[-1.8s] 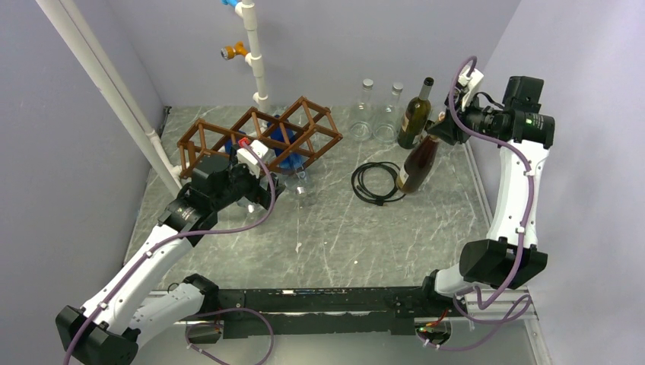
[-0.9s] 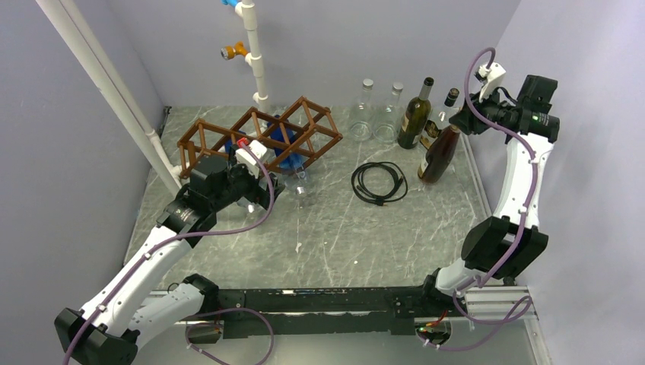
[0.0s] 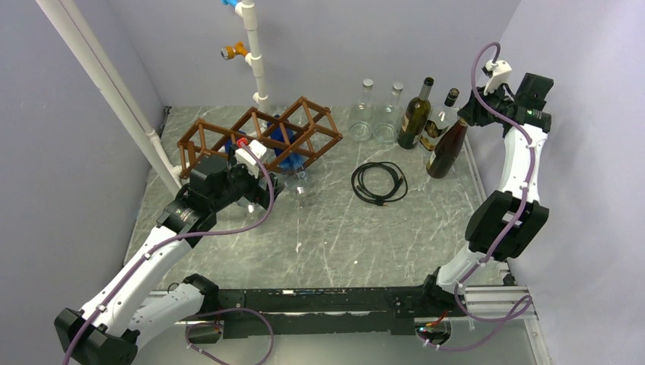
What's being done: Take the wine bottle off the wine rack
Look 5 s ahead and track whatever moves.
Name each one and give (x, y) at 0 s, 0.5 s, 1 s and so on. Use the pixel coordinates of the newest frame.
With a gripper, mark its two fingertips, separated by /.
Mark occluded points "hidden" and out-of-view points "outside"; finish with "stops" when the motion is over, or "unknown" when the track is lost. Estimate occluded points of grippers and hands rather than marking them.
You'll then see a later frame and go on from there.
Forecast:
robot's left gripper: (259, 166)/(283, 185) (259, 166)/(283, 185) (259, 166)/(283, 185) (260, 169)/(285, 187) (258, 183)/(282, 196) (250, 192)/(275, 197) (241, 195)/(268, 196) (235, 197)/(263, 195) (230, 196)/(259, 193) (229, 197)/(257, 192) (225, 200)/(252, 192)
robot's right gripper: (460, 111)/(467, 109) (462, 107)/(473, 103) (461, 95)/(487, 85) (457, 91)/(490, 72) (425, 146)/(445, 126) (408, 187)/(422, 170) stops

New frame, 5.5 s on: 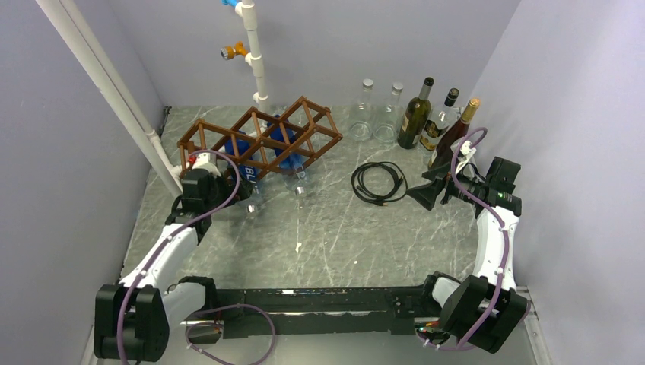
blue square glass bottle: (244, 167) (244, 167) (243, 165) (242, 166) (241, 173) (241, 180) (242, 188) (240, 194) (239, 198) (238, 204) (238, 209)
robot's left gripper: (229, 193)/(252, 185) (232, 193)/(254, 185) (237, 194)/(257, 185) (240, 193)/(253, 186) (237, 200)/(251, 193) (235, 208)/(249, 201) (233, 213)/(248, 206) (228, 216)/(242, 208) (225, 222)/(239, 213) (224, 227)/(237, 216) (224, 232)/(237, 220)

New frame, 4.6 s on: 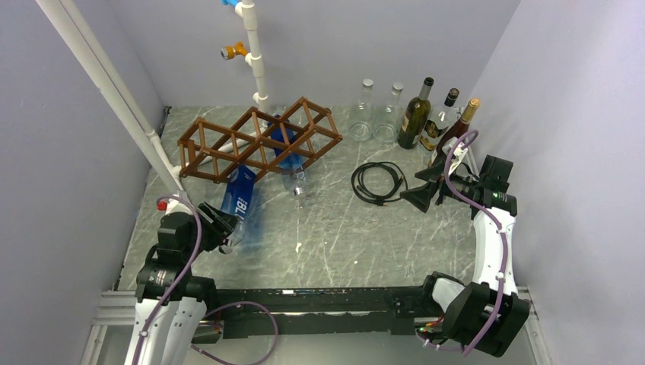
blue square glass bottle: (238, 205) (238, 210) (245, 216) (256, 221) (266, 225) (276, 225) (291, 223) (307, 218) (324, 214) (335, 208) (339, 210)
robot's left gripper: (225, 227)/(237, 216) (224, 233)/(237, 221) (228, 237)/(242, 227) (236, 242)/(252, 234) (243, 238)/(260, 234) (253, 232)/(270, 231) (264, 226)/(281, 227) (284, 220)/(301, 222) (299, 215)/(315, 214) (308, 210)/(324, 206) (312, 214)/(326, 209)
robot's right gripper: (401, 192)/(415, 174) (401, 192)/(415, 174) (401, 192)/(415, 174) (401, 193)/(414, 175) (399, 196)/(412, 177) (377, 212)/(382, 186) (360, 221)/(355, 188) (342, 225)/(332, 193) (332, 230)/(320, 199) (326, 220)/(320, 196) (330, 222)/(324, 201)

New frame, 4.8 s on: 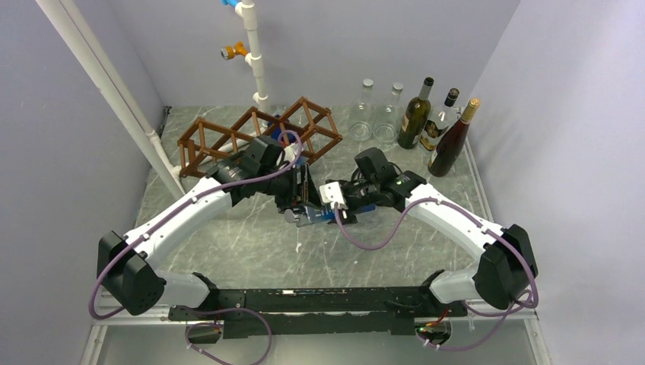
blue square glass bottle: (337, 209) (343, 213) (350, 211) (357, 207) (363, 204) (364, 205) (364, 205) (364, 207) (363, 208) (359, 211) (356, 212)
robot's left gripper: (310, 213)/(325, 208) (315, 206)/(333, 200) (307, 180)/(323, 183) (305, 180)/(319, 204) (335, 182)/(345, 212) (353, 179)/(361, 210) (360, 183)/(365, 212) (364, 189)/(367, 212) (365, 192)/(367, 210) (361, 193)/(364, 211) (357, 196)/(360, 215)
robot's right gripper: (328, 222)/(322, 200) (336, 225)/(330, 204) (346, 221)/(342, 202) (353, 211)/(352, 193) (357, 214)/(355, 195) (358, 215)/(355, 196) (358, 216)/(355, 198) (358, 216)/(355, 198) (358, 217)/(355, 199) (356, 219)/(352, 199) (359, 220)/(355, 192)

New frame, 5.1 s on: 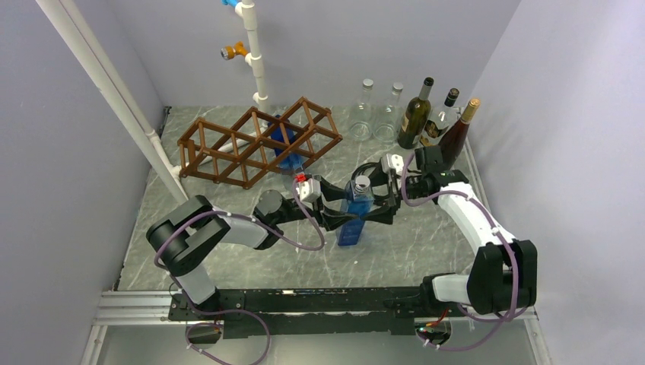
blue square glass bottle: (355, 213) (354, 214) (353, 217) (352, 218) (362, 215) (387, 203) (412, 194) (435, 184) (451, 180) (457, 179) (459, 178)
robot's left gripper: (356, 196)/(359, 215) (355, 197)/(358, 216) (354, 200)/(356, 219) (351, 198)/(355, 220) (337, 184)/(346, 216) (317, 188)/(331, 217) (309, 190)/(325, 216) (304, 194)/(321, 220) stops
robot's right gripper: (360, 217)/(357, 188) (359, 218)/(350, 186) (353, 216)/(346, 194) (352, 214)/(346, 194) (362, 211)/(358, 191) (387, 195)/(390, 175) (414, 181)/(424, 165) (440, 166)/(454, 155) (456, 157)/(473, 150) (462, 155)/(479, 149) (463, 155)/(480, 149)

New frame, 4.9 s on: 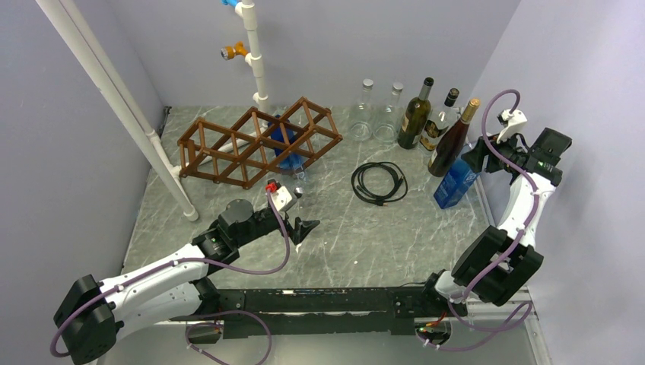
robot's left gripper: (302, 195)/(319, 221) (301, 196)/(319, 221) (299, 195)/(317, 220) (297, 195)/(315, 219) (296, 192)/(315, 215) (295, 191)/(315, 211) (295, 190)/(316, 207) (291, 190)/(313, 202) (289, 189)/(311, 195) (278, 183)/(305, 177) (270, 182)/(297, 176)
robot's right gripper: (463, 155)/(480, 149) (460, 153)/(485, 144) (468, 139)/(497, 126) (467, 122)/(497, 105) (415, 140)/(435, 116) (384, 176)/(396, 150) (382, 192)/(393, 167) (380, 210)/(390, 186) (383, 205)/(396, 180) stops

